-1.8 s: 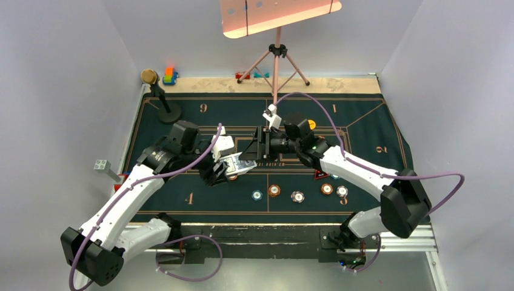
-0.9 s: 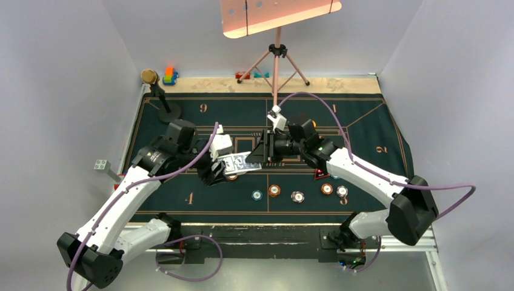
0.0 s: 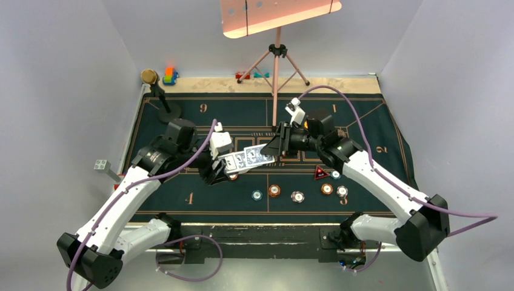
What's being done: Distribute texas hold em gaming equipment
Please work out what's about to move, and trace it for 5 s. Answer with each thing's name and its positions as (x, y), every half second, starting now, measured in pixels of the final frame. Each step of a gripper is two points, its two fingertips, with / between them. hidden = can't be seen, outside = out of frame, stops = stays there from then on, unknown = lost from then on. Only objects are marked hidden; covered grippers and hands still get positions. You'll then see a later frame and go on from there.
deck of blue-backed playing cards: (236, 163) (238, 158) (237, 150) (235, 150) (235, 151) (234, 153) (234, 155) stops
blue-backed playing card: (259, 155) (270, 141) (279, 134) (279, 137) hidden hidden hidden hidden hidden hidden hidden
blue-backed playing card: (247, 159) (249, 154) (251, 146) (249, 146) (248, 147) (247, 149) (246, 151) (246, 153) stops
robot's left gripper: (225, 161)/(230, 177) (228, 157)/(233, 173) (228, 149)/(234, 165) (226, 149)/(232, 166) (225, 149)/(231, 166) (224, 152)/(230, 170) stops
robot's right gripper: (261, 151)/(264, 151) (272, 134)/(274, 134) (284, 124)/(284, 124) (280, 132)/(280, 132) (231, 140)/(231, 140) (224, 144)/(231, 147) (251, 118)/(264, 122) (252, 133)/(263, 135) (235, 148)/(241, 152) (231, 153)/(233, 155) (231, 154)/(231, 156)

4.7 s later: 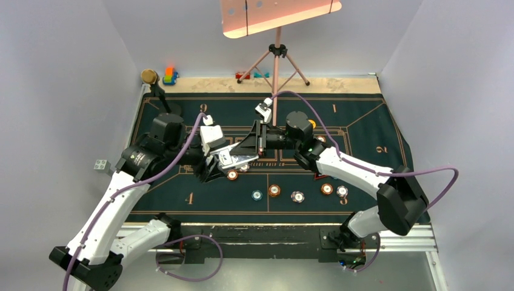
deck of blue-backed playing cards: (234, 158) (235, 159) (235, 162) (236, 166) (236, 167) (236, 168) (236, 169) (236, 169) (236, 172) stops
blue-backed playing card: (243, 154) (243, 156) (243, 159) (242, 163) (242, 164) (242, 165) (242, 166) (242, 167) stops
robot's left gripper: (222, 155)/(228, 172) (221, 155)/(228, 174) (223, 158)/(227, 177) (222, 160)/(225, 184) (224, 163)/(226, 180) (224, 164)/(226, 185) (224, 164)/(227, 189) (223, 165)/(226, 184) (223, 171)/(224, 189) stops
robot's right gripper: (230, 154)/(231, 155) (231, 156)/(231, 157) (231, 160)/(232, 161) (231, 162)/(232, 163) (231, 162)/(232, 163) (231, 163)/(232, 164) (231, 162)/(232, 163) (231, 162)/(232, 163) (232, 162)/(237, 164) (237, 164)/(243, 166) (243, 165)/(250, 166)

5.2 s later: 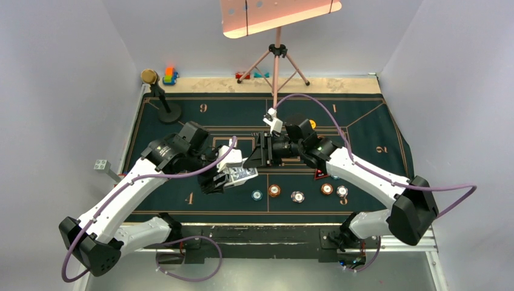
deck of blue-backed playing cards: (239, 173) (240, 172) (242, 171) (245, 164) (244, 158) (244, 159) (244, 161) (244, 164) (244, 167) stops
blue-backed playing card: (243, 170) (247, 169) (250, 167) (250, 162) (249, 156) (249, 157) (249, 159) (249, 162) (248, 165) stops
robot's left gripper: (223, 172)/(225, 190) (224, 173)/(225, 191) (228, 172)/(230, 189) (229, 164)/(233, 181) (230, 159)/(234, 176) (228, 155)/(234, 178) (229, 157)/(234, 179) (227, 156)/(232, 175) (228, 159)/(232, 178) (228, 165)/(231, 183) (228, 165)/(231, 183)
robot's right gripper: (245, 165)/(251, 166) (249, 163)/(255, 163) (245, 161)/(253, 162) (237, 163)/(242, 165) (238, 165)/(239, 165) (237, 165)/(238, 166) (237, 165)/(238, 166) (237, 165)/(238, 166) (237, 166)/(239, 168) (240, 160)/(246, 163) (246, 164)/(252, 166)

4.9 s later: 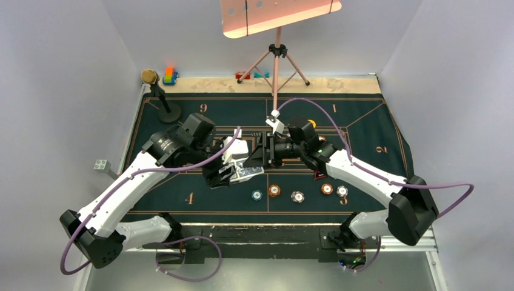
blue-backed playing card: (250, 167) (255, 165) (259, 163) (261, 160) (263, 159) (263, 159) (263, 158) (262, 156) (268, 146) (288, 126) (307, 124)
robot's right gripper: (244, 165)/(251, 166) (253, 159)/(259, 161) (259, 157)/(264, 158) (261, 155)/(266, 156) (266, 149)/(272, 149) (271, 151)/(273, 151) (272, 150)/(273, 150) (273, 147)/(273, 147) (273, 138)/(273, 138) (302, 112)/(302, 112) (316, 120)/(316, 120)

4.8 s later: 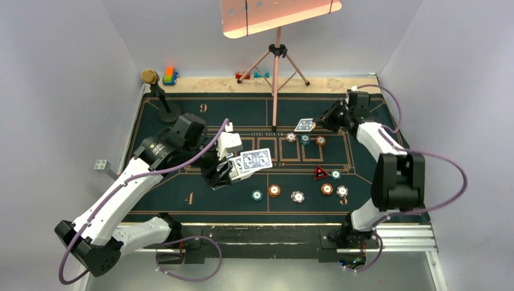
blue-backed playing card: (256, 160) (255, 160) (255, 160) (255, 160) (255, 161) (256, 160) (256, 160) (261, 155) (285, 149) (301, 170) (310, 181)
robot's right gripper: (314, 120)/(314, 120) (321, 119)/(321, 119) (312, 111)/(326, 119) (272, 132)/(286, 136) (261, 152)/(269, 154) (264, 153)/(265, 154) (266, 151)/(266, 151) (268, 148)/(268, 148) (297, 138)/(297, 138) (310, 167)/(310, 167) (320, 177)/(321, 177)

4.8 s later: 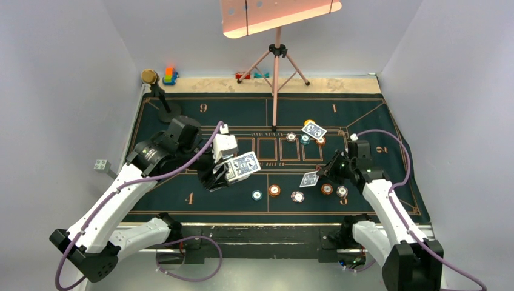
blue-backed playing card: (245, 164) (245, 165) (246, 165) (247, 166) (247, 167) (247, 168) (250, 167) (256, 165) (261, 163) (267, 147) (261, 133)
robot's right gripper: (318, 173)/(318, 173) (321, 179)/(327, 183) (301, 151)/(315, 159) (250, 151)/(262, 151) (240, 161)/(251, 160) (242, 165)/(251, 164) (247, 163)/(255, 163) (255, 160)/(260, 161) (263, 157)/(264, 157) (271, 142)/(271, 142) (265, 126)/(265, 126)

